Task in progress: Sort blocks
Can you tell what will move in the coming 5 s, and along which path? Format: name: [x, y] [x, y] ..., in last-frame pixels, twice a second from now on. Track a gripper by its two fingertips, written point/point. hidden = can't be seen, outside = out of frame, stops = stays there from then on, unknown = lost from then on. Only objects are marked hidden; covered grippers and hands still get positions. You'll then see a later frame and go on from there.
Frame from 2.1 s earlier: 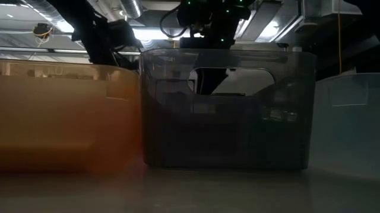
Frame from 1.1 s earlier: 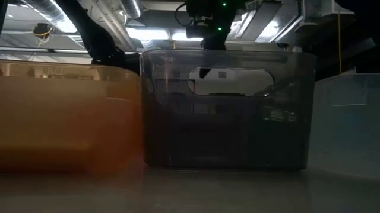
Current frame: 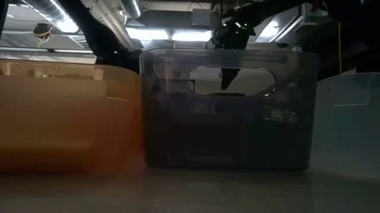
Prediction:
red block: hidden [195, 76] [214, 76] [250, 74] hidden hidden hidden hidden hidden hidden hidden
robot's left gripper: [139, 127]/[145, 125] [180, 94]/[184, 88] [208, 73]/[211, 66] [255, 65]/[258, 58] [262, 76]/[267, 69] [254, 69]/[260, 60] [207, 61]/[211, 54] [195, 71]/[200, 65] [195, 71]/[199, 65] stops
robot's right gripper: [221, 86]/[222, 86] [220, 87]/[221, 88] [225, 82]/[226, 82] [228, 76]/[231, 78] [236, 79]/[239, 81] [250, 83]/[250, 86] [250, 101]/[247, 104] [263, 123]/[254, 124] [263, 137]/[254, 136] stops

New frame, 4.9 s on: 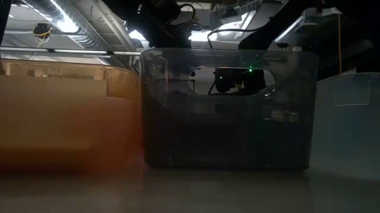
robot's left gripper: [193, 73]/[198, 67] [192, 74]/[196, 69] [192, 74]/[197, 69] [190, 75]/[195, 69] [171, 83]/[177, 78] [144, 94]/[147, 93] [135, 97]/[137, 97] [126, 112]/[128, 111] [124, 128]/[125, 129] [123, 132]/[124, 132] [155, 112]/[158, 109]
robot's right gripper: [262, 139]/[255, 138] [262, 139]/[253, 137] [259, 140]/[250, 138] [257, 139]/[251, 138] [237, 113]/[232, 112] [210, 94]/[204, 94] [195, 95]/[188, 93] [199, 76]/[194, 75] [211, 44]/[206, 44] [229, 46]/[225, 47] [233, 61]/[233, 62]

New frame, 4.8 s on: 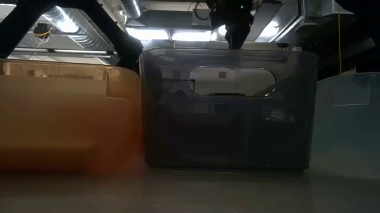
red block: hidden [195, 89] [245, 75] hidden hidden hidden hidden hidden hidden hidden hidden
long orange block: hidden hidden hidden hidden hidden hidden hidden hidden [176, 45] [126, 2] [94, 18]
robot's left gripper: [139, 125]/[141, 124] [194, 91]/[195, 86] [247, 56]/[248, 50] [270, 87]/[273, 82] [261, 87]/[271, 79] [258, 87]/[267, 79] [244, 57]/[251, 46] [182, 36]/[187, 27] [138, 35]/[143, 29] [136, 43]/[141, 37] [93, 54]/[102, 50]
robot's right gripper: [232, 55]/[230, 57] [235, 76]/[236, 77] [246, 99]/[245, 99] [272, 103]/[271, 107] [277, 121]/[273, 125] [282, 132]/[274, 135] [276, 140]/[272, 140] [248, 116]/[246, 116] [178, 49]/[178, 53] outside [69, 9]/[72, 26]

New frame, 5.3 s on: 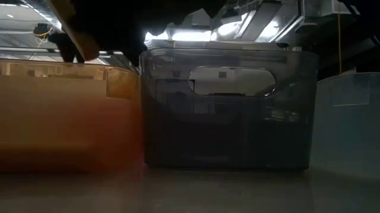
reddish-brown rectangular block: hidden hidden hidden hidden hidden hidden hidden hidden [234, 143] [239, 150] [239, 150]
robot's left gripper: [71, 66]/[81, 63] [50, 105]/[62, 106] [43, 131]/[59, 133] [51, 136]/[57, 136] [97, 111]/[103, 108] [156, 40]/[157, 31] [170, 31]/[169, 19] [195, 71]/[196, 54] [199, 76]/[203, 52] [202, 61]/[204, 45] [179, 50]/[180, 37]
robot's right gripper: [64, 19]/[67, 35] [65, 23]/[72, 46] [110, 28]/[113, 47] [168, 54]/[168, 57] [197, 77]/[197, 79] [213, 90]/[213, 91] [223, 92]/[224, 93] [217, 88]/[218, 90] [214, 86]/[213, 88] [204, 100]/[201, 99] [207, 118]/[204, 117]

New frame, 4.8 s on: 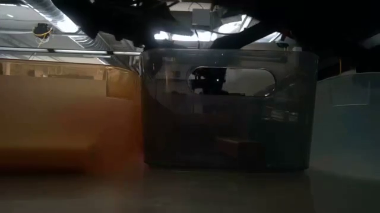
robot's left gripper: [191, 49]/[192, 34] [169, 48]/[170, 36] [167, 54]/[169, 44] [166, 58]/[168, 48] [166, 58]/[168, 48] [166, 58]/[168, 49] [165, 59]/[167, 51] [164, 62]/[165, 53] stops
robot's right gripper: [206, 114]/[203, 113] [205, 118]/[203, 118] [192, 115]/[199, 115] [195, 114]/[196, 114] [200, 116]/[200, 116] [200, 119]/[200, 119] [201, 128]/[201, 128] [200, 128]/[200, 128] [197, 126]/[197, 126] [202, 128]/[202, 128] [195, 127]/[195, 127]

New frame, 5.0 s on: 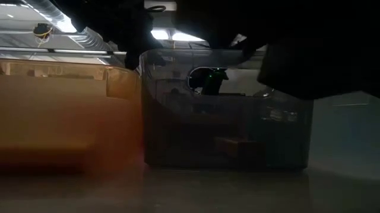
robot's left gripper: [163, 62]/[165, 54] [163, 62]/[165, 54] [163, 62]/[165, 54] [163, 62]/[165, 54] [163, 62]/[165, 54] [163, 62]/[165, 54] [138, 28]/[136, 19] [92, 17]/[87, 7] [101, 53]/[96, 45] [103, 73]/[98, 66] [102, 77]/[97, 71]
robot's right gripper: [195, 127]/[195, 127] [195, 129]/[195, 129] [186, 114]/[186, 114] [188, 115]/[190, 116] [198, 126]/[196, 125] [203, 135]/[202, 135] [193, 122]/[192, 122] [171, 93]/[170, 94] [124, 68]/[122, 69] [114, 64]/[114, 65] [159, 30]/[160, 37]

